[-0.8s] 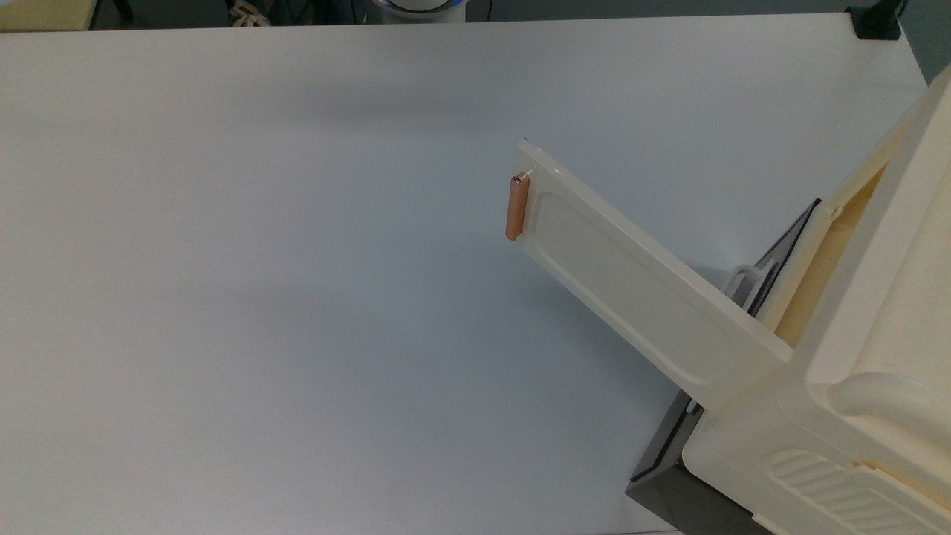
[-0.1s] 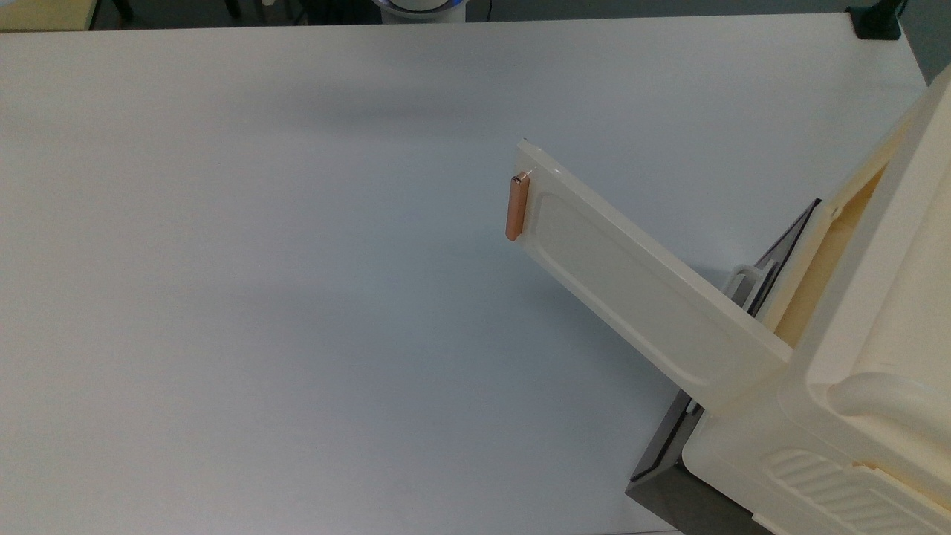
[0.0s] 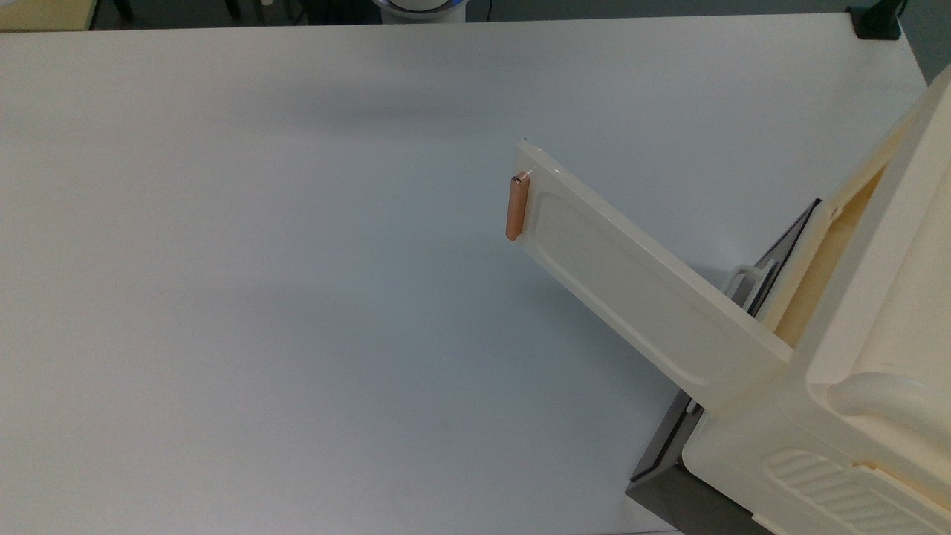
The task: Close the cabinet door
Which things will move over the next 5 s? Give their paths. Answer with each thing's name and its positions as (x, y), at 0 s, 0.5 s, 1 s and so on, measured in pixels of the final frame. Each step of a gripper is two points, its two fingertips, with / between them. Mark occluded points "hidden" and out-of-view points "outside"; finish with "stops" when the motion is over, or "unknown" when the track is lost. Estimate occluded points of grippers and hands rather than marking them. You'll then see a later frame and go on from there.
cream cabinet door with copper handle: (642, 282) (642, 282) (642, 282) (642, 282) (642, 282) (662, 279) (726, 266) (795, 256) (820, 264) stops
gripper: outside/(261, 18) (183, 5)/(258, 26) (215, 33)/(232, 38) (252, 147)/(252, 147) (435, 258)/(435, 258) (546, 258)/(547, 258) (668, 225)/(669, 225) (793, 173)/(800, 173) (841, 159)/(849, 158) (850, 159)/(860, 158) (644, 146)/(659, 146)

